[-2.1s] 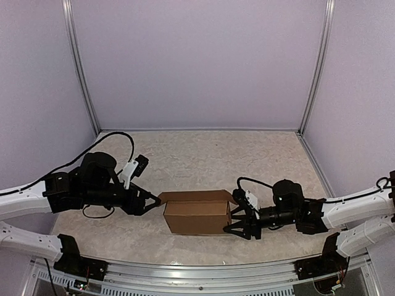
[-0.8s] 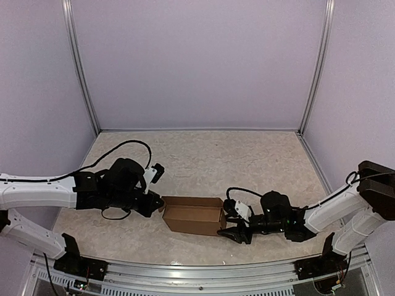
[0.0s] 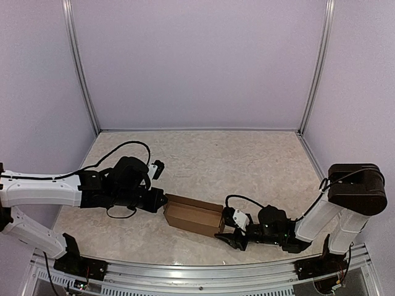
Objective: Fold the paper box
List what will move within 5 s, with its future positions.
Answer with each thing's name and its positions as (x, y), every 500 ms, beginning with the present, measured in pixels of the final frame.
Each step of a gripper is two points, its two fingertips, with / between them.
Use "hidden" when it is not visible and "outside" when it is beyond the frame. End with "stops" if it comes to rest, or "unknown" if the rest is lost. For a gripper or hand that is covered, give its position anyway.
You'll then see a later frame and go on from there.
brown cardboard box: (194, 215) (194, 216) (196, 216) (196, 216) (198, 218) (198, 218) (199, 217) (199, 217) (200, 214) (202, 212) (204, 212)
robot's right gripper: (216, 234)/(221, 222) (216, 235)/(222, 223) (216, 231)/(225, 217) (219, 225)/(230, 209) (227, 217)/(236, 202) (228, 216)/(234, 209) (228, 218)/(233, 213) (229, 213)/(229, 213) (228, 208)/(228, 208) (227, 203)/(227, 203) (228, 202)/(228, 202)

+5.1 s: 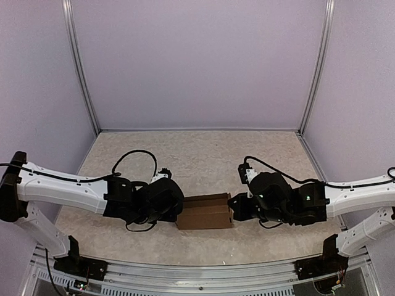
brown cardboard box: (204, 212) (206, 213) (206, 213) (207, 213) (207, 215) (208, 217) (209, 217) (211, 218) (213, 218) stops
robot's left gripper: (171, 207)/(172, 207) (174, 207)/(175, 207) (175, 207)/(175, 207) (177, 207)/(177, 207) (177, 208)/(178, 208) (179, 208)/(179, 208) (179, 209)/(179, 209) (183, 210)/(183, 210) (184, 210)/(185, 210) (185, 212)/(187, 212) (179, 216)/(192, 219)
robot's right gripper: (229, 202)/(229, 202) (232, 203)/(232, 203) (233, 201)/(233, 201) (235, 204)/(235, 204) (235, 209)/(235, 209) (236, 212)/(236, 212) (235, 213)/(235, 213) (235, 211)/(246, 208) (236, 189)/(236, 189) (219, 197)/(219, 197) (214, 204)/(214, 204)

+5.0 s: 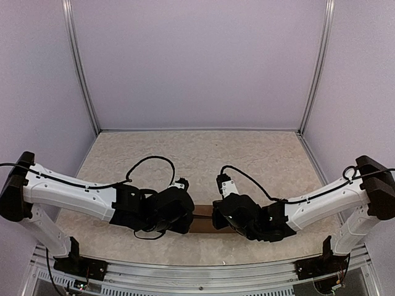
robot's left gripper: (179, 216)/(192, 219) (185, 212)/(186, 212) (197, 202)/(197, 202) (198, 215)/(198, 215) (198, 215)/(198, 215) (198, 214)/(198, 214) (198, 214)/(198, 214) (199, 213)/(199, 213) (186, 201)/(188, 201) (154, 178)/(172, 177) (162, 187)/(181, 188)
robot's right gripper: (214, 204)/(214, 204) (213, 205)/(213, 205) (213, 205)/(213, 205) (213, 206)/(213, 206) (228, 189)/(228, 189) (246, 199)/(246, 199) (244, 213)/(244, 213) (247, 202)/(247, 202) (241, 206)/(241, 206) (226, 220)/(226, 220) (226, 228)/(226, 228)

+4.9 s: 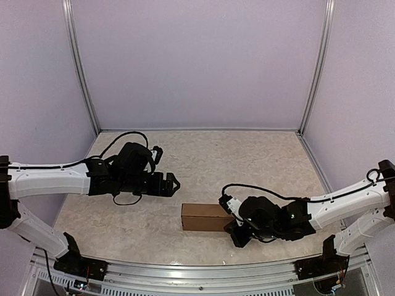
brown cardboard box: (210, 217) (210, 216) (210, 213) (201, 214) (192, 214) (195, 212) (196, 214) stops
robot's left gripper: (157, 184)/(179, 185) (179, 196)/(189, 197) (192, 207)/(193, 207) (187, 219)/(188, 219) (182, 213)/(182, 213) (183, 209)/(183, 209) (186, 204)/(186, 204) (177, 201)/(178, 201) (154, 184)/(169, 186) (126, 168)/(152, 171) (95, 142)/(121, 140)
robot's right gripper: (225, 229)/(225, 229) (232, 223)/(232, 223) (229, 212)/(229, 212) (205, 209)/(205, 209) (199, 216)/(199, 216) (195, 218)/(195, 218) (209, 212)/(209, 212) (224, 208)/(224, 208) (231, 195)/(242, 190) (241, 179)/(265, 168) (258, 155)/(285, 147)

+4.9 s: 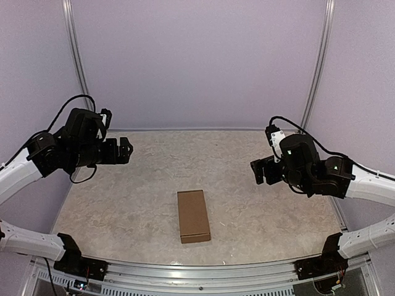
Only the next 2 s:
robot's left gripper: (106, 149)/(132, 149) (74, 132)/(100, 128) (70, 148)/(94, 143) (77, 146)/(100, 142) (75, 144)/(97, 140)
robot's right gripper: (252, 164)/(278, 155) (280, 145)/(304, 143) (284, 151)/(306, 151) (286, 155)/(308, 156) (288, 153)/(310, 155)

